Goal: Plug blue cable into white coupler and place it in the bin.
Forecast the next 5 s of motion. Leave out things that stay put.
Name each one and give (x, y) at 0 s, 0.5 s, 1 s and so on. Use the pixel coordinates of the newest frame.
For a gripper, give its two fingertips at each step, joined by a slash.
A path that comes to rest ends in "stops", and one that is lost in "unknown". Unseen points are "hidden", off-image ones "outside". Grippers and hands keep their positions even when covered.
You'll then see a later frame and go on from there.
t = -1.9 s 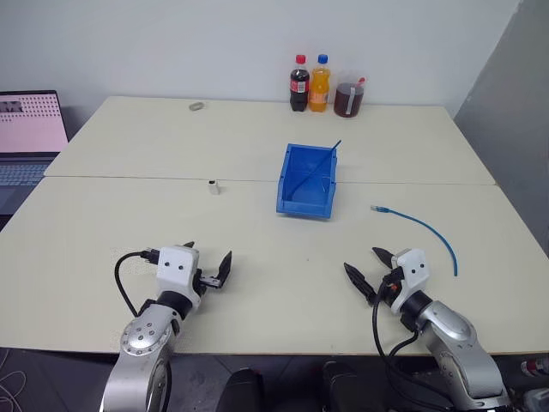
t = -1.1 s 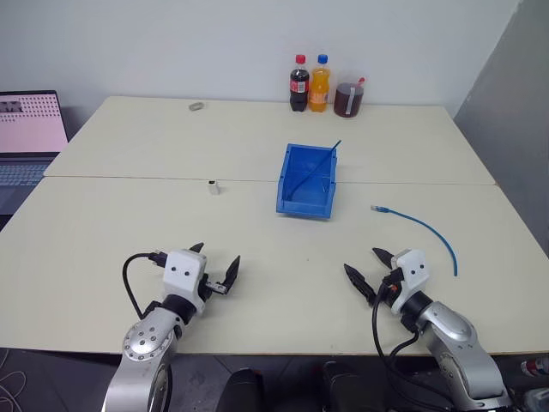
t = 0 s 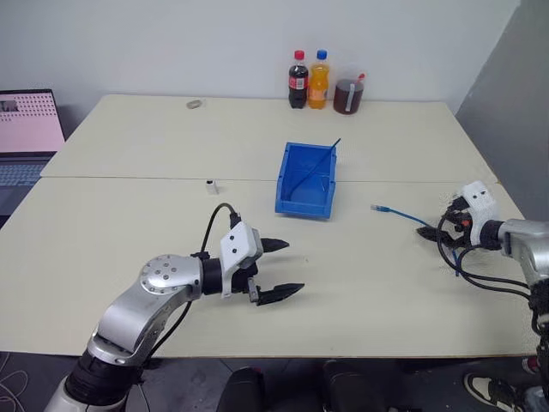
blue network cable: (424, 226) (424, 226) (411, 232) (362, 248) (325, 260) (325, 260) (327, 260) (328, 260) (329, 260) (347, 251) (379, 221)
left gripper: (290, 245)/(305, 284) (291, 246)/(304, 286) (282, 250)/(296, 289) (241, 262)/(258, 297) (215, 269)/(233, 300) (229, 255)/(246, 286) (252, 246)/(264, 278) (269, 251)/(276, 275) (274, 263)/(276, 270) (283, 256)/(285, 263) (299, 237)/(301, 244)
right gripper: (416, 230)/(442, 216) (427, 233)/(434, 227) (417, 236)/(419, 233) (367, 250)/(369, 246) (327, 262)/(330, 254) (331, 287)/(335, 256) (328, 295)/(334, 260) (326, 293)/(334, 259) (326, 292)/(335, 258) (320, 290)/(333, 261) (307, 251)/(324, 232)

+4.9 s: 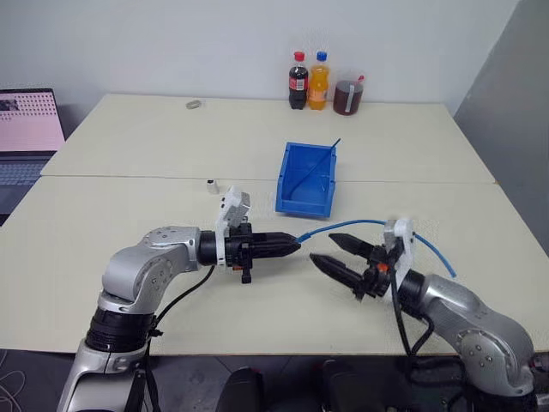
blue network cable: (377, 224) (383, 213) (386, 206) (386, 205) (388, 205) (393, 205) (396, 204) (396, 205) (395, 206) (397, 211) (390, 218)
white coupler: (213, 186) (213, 186) (213, 186) (213, 186) (213, 186) (213, 186) (213, 186) (213, 186) (212, 185) (229, 209) (252, 248)
left gripper: (298, 239)/(301, 245) (301, 233)/(302, 241) (303, 229)/(304, 238) (302, 230)/(306, 241) (283, 231)/(293, 250) (232, 210)/(252, 226) (190, 191)/(219, 202) (196, 187)/(220, 192) (203, 186)/(218, 189) (225, 209)/(235, 215) (250, 245)/(258, 257)
right gripper: (309, 255)/(328, 234) (301, 239)/(315, 225) (298, 229)/(306, 220) (300, 228)/(304, 223) (303, 227)/(307, 223) (309, 226)/(313, 222) (314, 225)/(317, 221) (313, 225)/(317, 221) (314, 226)/(318, 222) (314, 237)/(318, 232) (308, 252)/(311, 245)

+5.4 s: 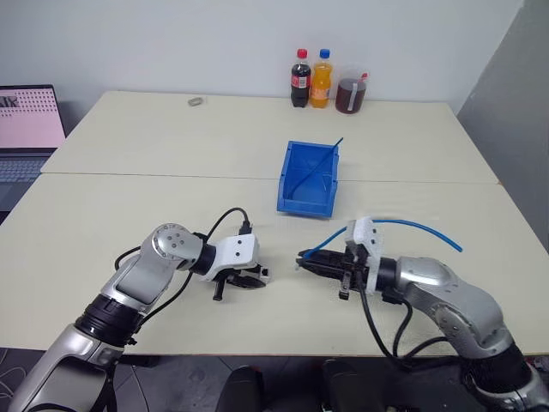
blue network cable: (374, 222) (331, 229) (322, 233) (318, 235) (312, 235) (304, 234) (301, 234) (304, 236) (323, 207) (352, 155) (358, 130)
white coupler: (264, 276) (264, 277) (263, 278) (262, 278) (261, 280) (259, 284) (258, 288) (260, 290) (272, 259) (292, 206) (300, 182)
left gripper: (262, 270)/(266, 285) (263, 271)/(266, 286) (262, 271)/(265, 287) (262, 271)/(266, 287) (260, 274)/(265, 289) (258, 277)/(262, 293) (257, 281)/(261, 296) (259, 284)/(263, 299) (253, 261)/(261, 283) (241, 229)/(256, 256) (238, 207)/(257, 238)
right gripper: (296, 262)/(298, 253) (267, 268)/(269, 259) (261, 271)/(263, 262) (259, 273)/(262, 264) (258, 276)/(260, 268) (255, 279)/(257, 271) (255, 283)/(256, 275) (256, 286)/(259, 278) (270, 254)/(273, 246) (293, 198)/(295, 192) (304, 168)/(306, 164)

